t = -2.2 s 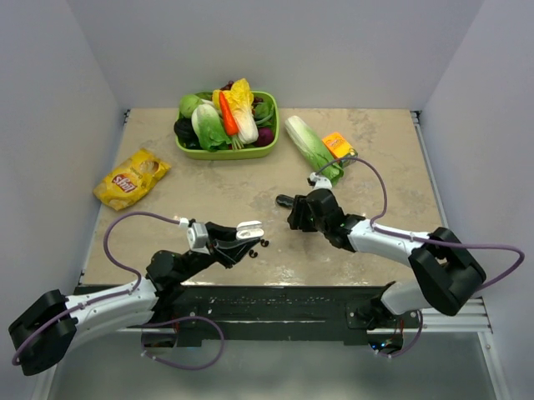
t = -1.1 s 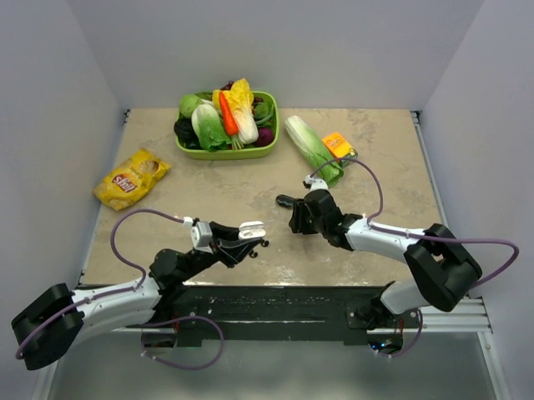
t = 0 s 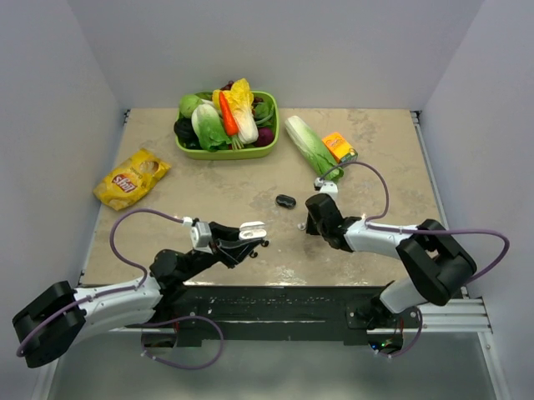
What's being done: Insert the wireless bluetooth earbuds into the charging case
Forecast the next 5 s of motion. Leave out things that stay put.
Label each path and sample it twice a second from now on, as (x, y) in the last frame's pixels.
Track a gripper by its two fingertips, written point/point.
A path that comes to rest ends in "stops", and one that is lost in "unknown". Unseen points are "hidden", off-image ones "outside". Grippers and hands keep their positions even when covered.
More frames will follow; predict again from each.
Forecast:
white earbud: (301, 226) (298, 228) (293, 232) hidden hidden hidden hidden hidden hidden hidden (297, 238)
robot's right gripper: (310, 222)/(310, 222) (304, 224)/(304, 224) (300, 233)/(300, 233) (295, 238)/(297, 238) (280, 237)/(292, 231) (278, 240)/(290, 234) (277, 238)/(289, 232) (284, 232)/(292, 228) (292, 228)/(293, 228) (296, 223)/(296, 222) (300, 238)/(300, 237)

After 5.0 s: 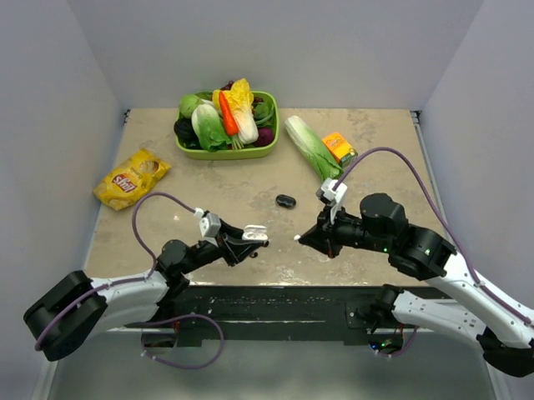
white charging case: (255, 233) (268, 256) (271, 262) (272, 265) (273, 264) (274, 262) (275, 259) (276, 259) (275, 258) (268, 244) (258, 216)
white earbud: (297, 238) (286, 256) (282, 265) (279, 267) (279, 266) (280, 265) (281, 264) (282, 264) (282, 262) hidden hidden
robot's left gripper: (260, 235)/(263, 242) (273, 261)/(273, 267) (276, 267)/(276, 273) (280, 268)/(278, 276) (281, 267)/(279, 275) (282, 266)/(280, 274) (282, 262)/(281, 270) (282, 262)/(281, 271) (282, 258)/(281, 266) (280, 235)/(282, 243) (258, 195)/(263, 195)
robot's right gripper: (300, 238)/(300, 238) (289, 256)/(290, 256) (285, 265)/(285, 265) (281, 266)/(281, 266) (282, 265)/(282, 265) (282, 267)/(282, 266) (284, 268)/(289, 253) (289, 231)/(289, 231) (279, 248)/(280, 247) (305, 226)/(312, 222) (299, 235)/(308, 231)

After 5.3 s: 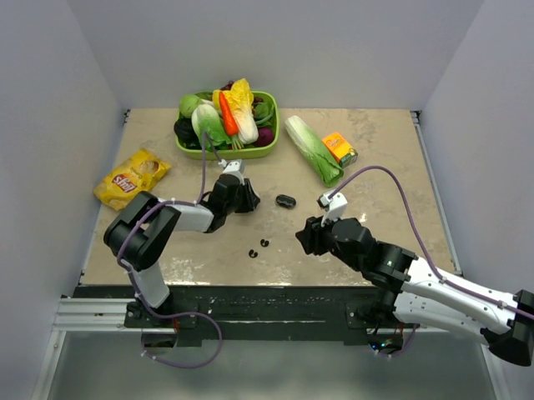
black charging case: (285, 201) (285, 201) (285, 201) (285, 201) (285, 201) hidden hidden hidden hidden hidden (263, 242)
robot's left gripper: (252, 200)/(258, 199) (235, 200)/(256, 197) (208, 207)/(228, 196) (236, 220)/(257, 221) (244, 211)/(269, 213) (267, 205)/(292, 213) (273, 201)/(297, 209) (273, 199)/(295, 204) (275, 199)/(294, 203) (261, 204)/(278, 213) (262, 233)/(272, 253)
robot's right gripper: (296, 233)/(308, 228) (297, 233)/(310, 227) (290, 229)/(310, 222) (289, 208)/(309, 208) (295, 192)/(315, 194) (326, 200)/(346, 204) (325, 205)/(347, 208) (326, 205)/(347, 208) (326, 205)/(348, 208) (312, 195)/(333, 192) (266, 235)/(284, 221)

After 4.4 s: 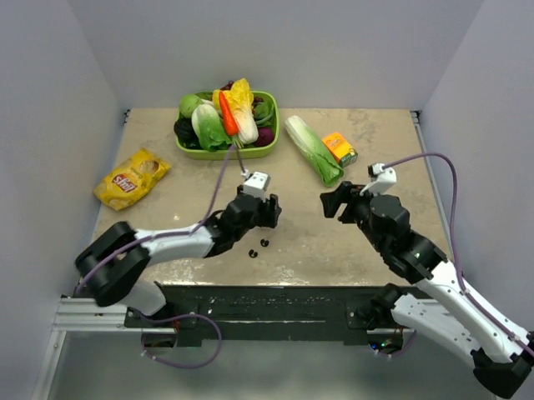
black charging case: hidden (263, 242) (262, 239) (261, 237) (261, 235) (261, 234) (261, 234) (265, 230) (273, 227) (285, 234) (281, 247)
robot's left gripper: (260, 203)/(280, 209) (260, 233)/(271, 252) (260, 227)/(272, 249) (257, 224)/(270, 246) (257, 224)/(270, 245) (257, 223)/(270, 245) (256, 222)/(269, 244) (255, 222)/(269, 243) (257, 219)/(275, 244) (280, 238)/(285, 269) (282, 242)/(283, 267)
robot's right gripper: (321, 195)/(344, 195) (272, 227)/(291, 214) (260, 239)/(277, 226) (262, 234)/(280, 222) (269, 227)/(287, 216) (262, 228)/(272, 222) (263, 228)/(270, 224) (267, 226)/(268, 226) (278, 218)/(279, 217) (288, 224)/(289, 223) (283, 238)/(283, 237)

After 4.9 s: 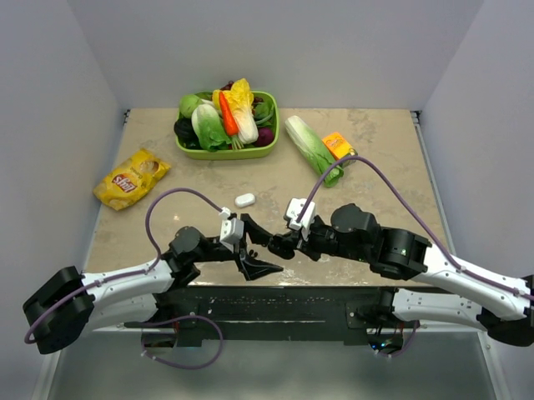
black charging case: (281, 247) (280, 249) (281, 249) (272, 247) (244, 235) (235, 232) stops
robot's left gripper: (282, 242)/(282, 267) (285, 241)/(285, 262) (286, 250)/(285, 259) (280, 252)/(280, 260) (247, 234)/(249, 242) (245, 233)/(248, 241) (239, 233)/(242, 242) (240, 234)/(243, 242) stops
robot's right gripper: (283, 238)/(284, 237) (281, 240)/(282, 239) (281, 240)/(282, 239) (279, 233)/(295, 212) (281, 237)/(287, 234) (258, 252)/(264, 246) (247, 260)/(254, 252) (244, 259)/(252, 250) (247, 254)/(253, 248) (250, 252)/(256, 245) (243, 255)/(253, 244)

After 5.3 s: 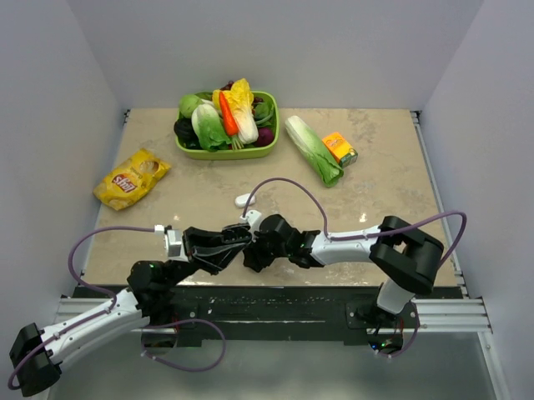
black charging case: (237, 233) (237, 233) (237, 233) (238, 233) (239, 233) (247, 233) (264, 243) (279, 252) stops
black earbud: hidden hidden hidden hidden hidden (291, 217) (290, 243) (289, 265) (285, 262) (284, 255) (282, 253)
robot's left gripper: (244, 234)/(246, 242) (244, 234)/(247, 242) (244, 234)/(247, 242) (244, 234)/(247, 242) (245, 234)/(248, 242) (252, 234)/(255, 241) (274, 254)/(275, 262) (283, 254)/(282, 264) stops
robot's right gripper: (244, 264)/(253, 253) (244, 262)/(252, 251) (246, 255)/(253, 248) (252, 249)/(256, 245) (259, 244)/(259, 244) (290, 218)/(290, 217) (294, 255)/(294, 254) (292, 263)/(292, 263) (286, 263)/(286, 262) (285, 251)/(285, 251) (285, 251)/(285, 251)

